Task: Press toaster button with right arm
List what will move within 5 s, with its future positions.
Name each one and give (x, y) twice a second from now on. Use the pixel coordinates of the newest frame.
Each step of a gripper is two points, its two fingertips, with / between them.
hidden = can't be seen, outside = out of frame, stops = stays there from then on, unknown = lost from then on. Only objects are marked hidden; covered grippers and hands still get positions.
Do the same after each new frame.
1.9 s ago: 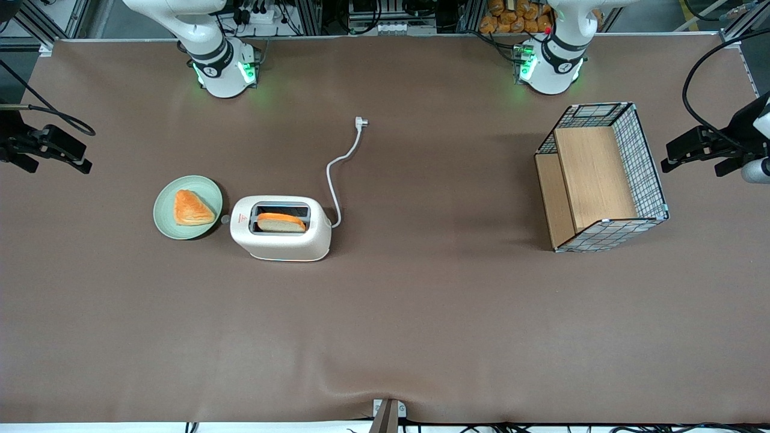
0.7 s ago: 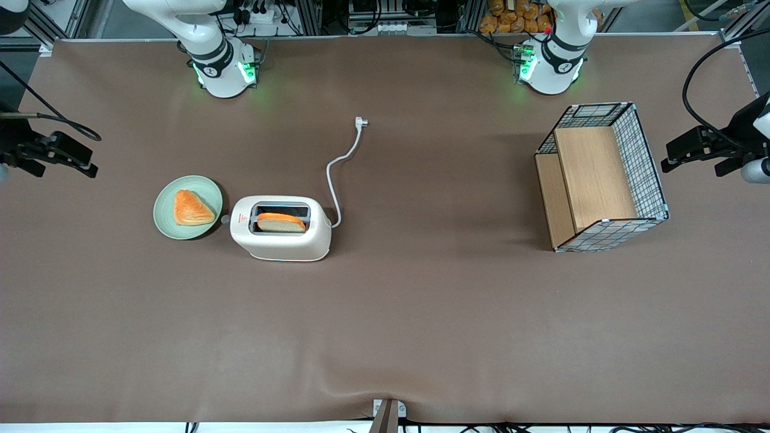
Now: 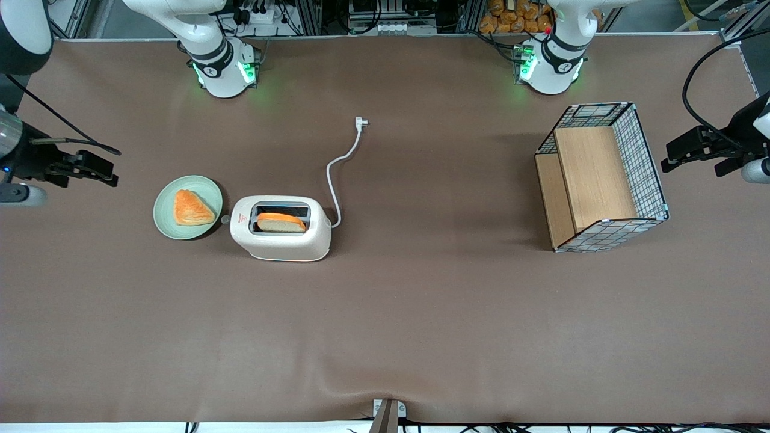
gripper: (70, 183)/(115, 182) (134, 181)/(153, 180) (185, 188)/(186, 188) (203, 195)/(204, 195) (212, 206)/(212, 206) (220, 215)/(221, 215) (222, 218)/(222, 218) (224, 221)/(224, 221) (225, 223)/(225, 223) stops

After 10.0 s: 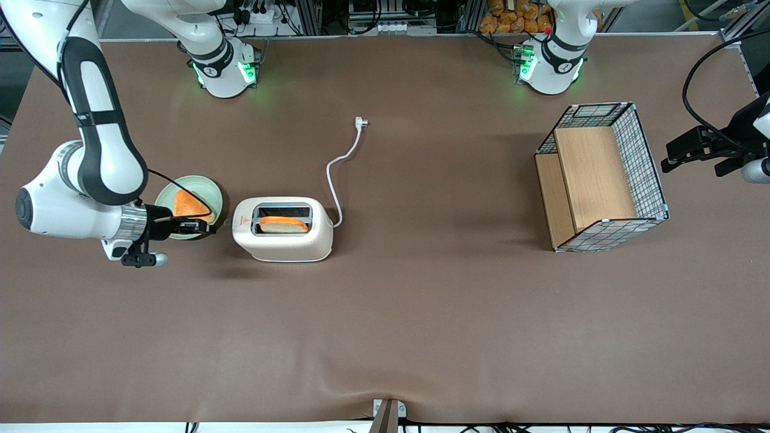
gripper: (215, 229)/(215, 229) (187, 226)/(200, 226) (128, 231)/(164, 226) (84, 218)/(126, 213) (41, 180)/(90, 177) (44, 162)/(91, 160) (45, 166)/(93, 164) (37, 168)/(86, 165) (36, 161)/(85, 159) (27, 163)/(79, 162) (28, 164)/(80, 162)

